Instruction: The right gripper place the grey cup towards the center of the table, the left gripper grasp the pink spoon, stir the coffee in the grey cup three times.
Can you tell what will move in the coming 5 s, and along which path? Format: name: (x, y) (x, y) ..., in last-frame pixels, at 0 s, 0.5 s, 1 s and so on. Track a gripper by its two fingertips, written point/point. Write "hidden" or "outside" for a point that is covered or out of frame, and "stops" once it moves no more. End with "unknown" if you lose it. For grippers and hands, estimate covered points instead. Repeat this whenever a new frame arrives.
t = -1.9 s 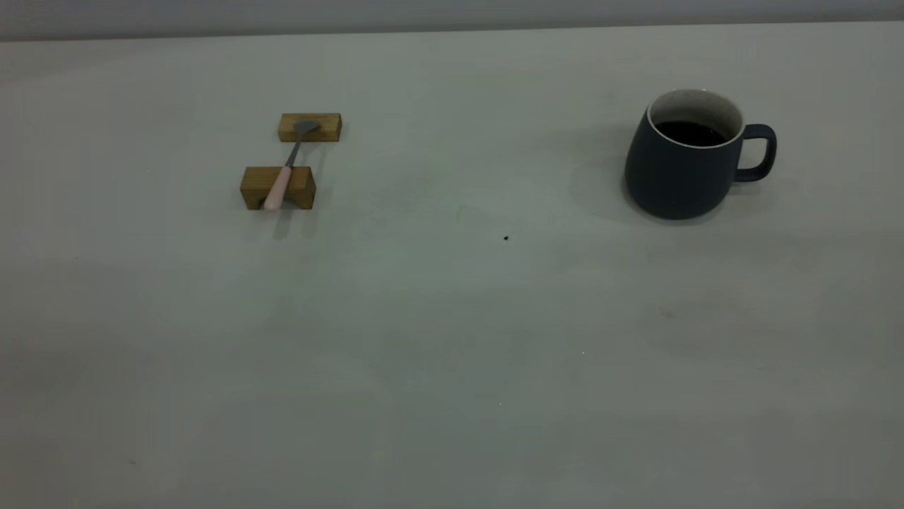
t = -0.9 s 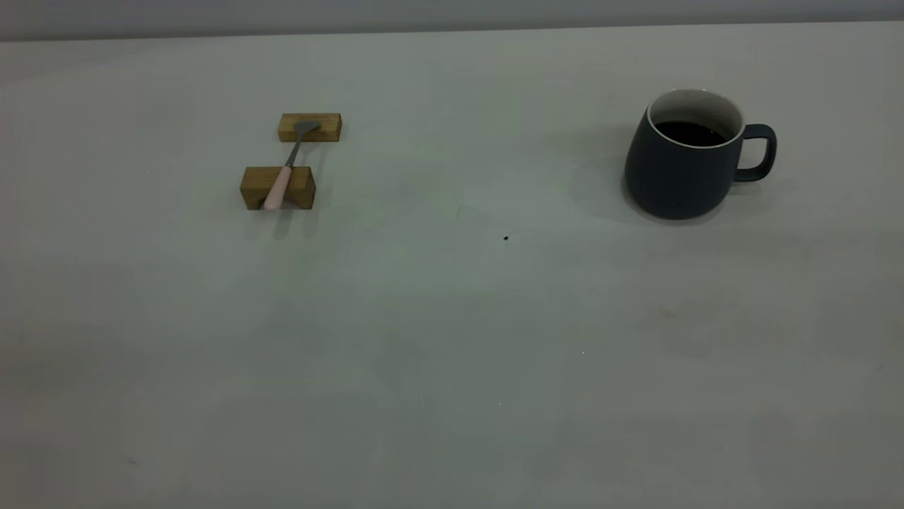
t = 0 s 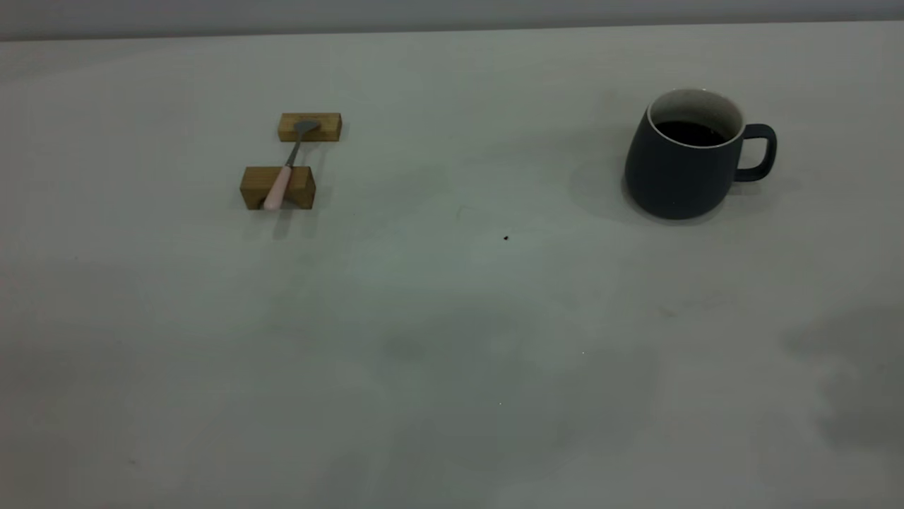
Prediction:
dark grey cup of coffee: (694, 154) (694, 154) (694, 154) (677, 158) (649, 165) (621, 173) (568, 182) (511, 192) stops
robot's right gripper: outside (822, 149)/(858, 99) (774, 168)/(783, 110) (765, 176)/(771, 123) (743, 186)/(751, 160) (689, 198)/(693, 187) (595, 216)/(600, 203) (553, 229)/(564, 204) (606, 128)/(625, 74) outside outside

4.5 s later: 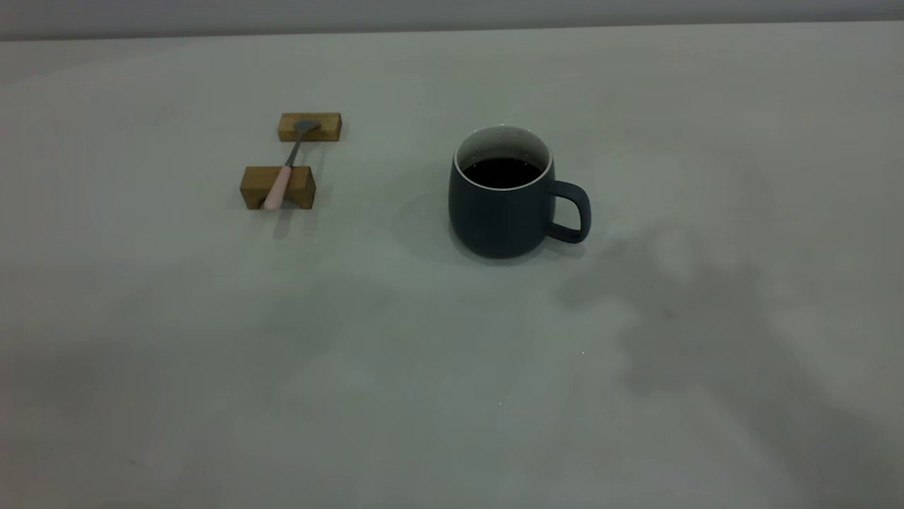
robot's left gripper: outside outside outside outside outside outside outside outside (59, 103)/(137, 91) (220, 181)/(283, 176) (265, 209)/(317, 206)

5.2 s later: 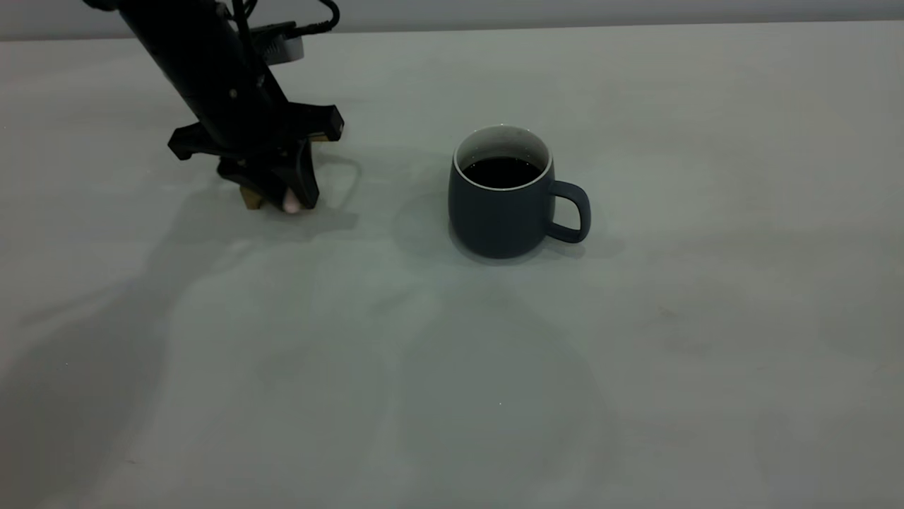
pink-handled spoon: (298, 168) (322, 73) (458, 1) (535, 50) (533, 123) (531, 125) (528, 135) (542, 111) (545, 125) (532, 138) (505, 142)
robot's left gripper: (287, 206)/(317, 203) (312, 97)/(326, 91) outside (576, 10)/(579, 1) (557, 106)/(560, 98) (577, 85)/(581, 75) (539, 118)/(542, 110) (571, 97)/(574, 88) (535, 104)/(539, 95) (571, 127)/(574, 118) (525, 119)/(530, 111)

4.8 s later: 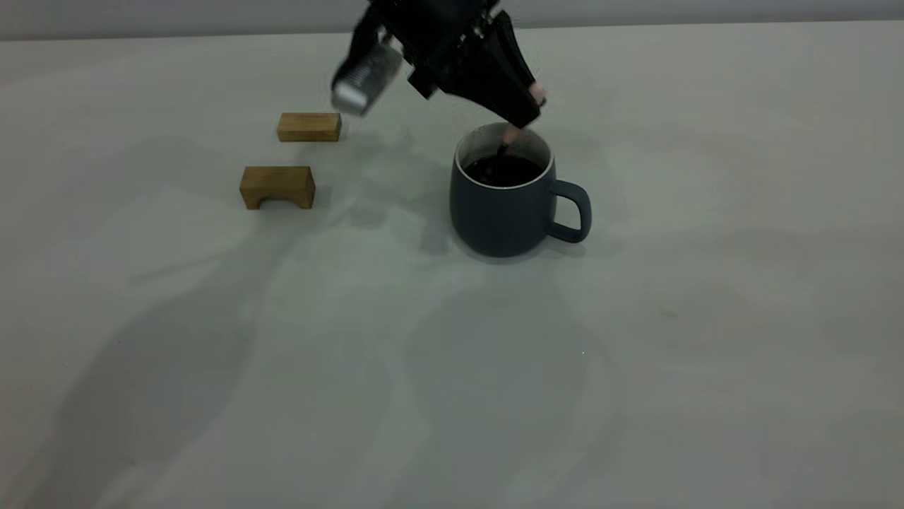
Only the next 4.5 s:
pink-handled spoon: (506, 144) (504, 139) (505, 176) (520, 176) stops
robot's left gripper: (533, 130)/(536, 123) (530, 116)/(535, 107) (519, 98)/(539, 67) outside outside outside outside outside outside outside

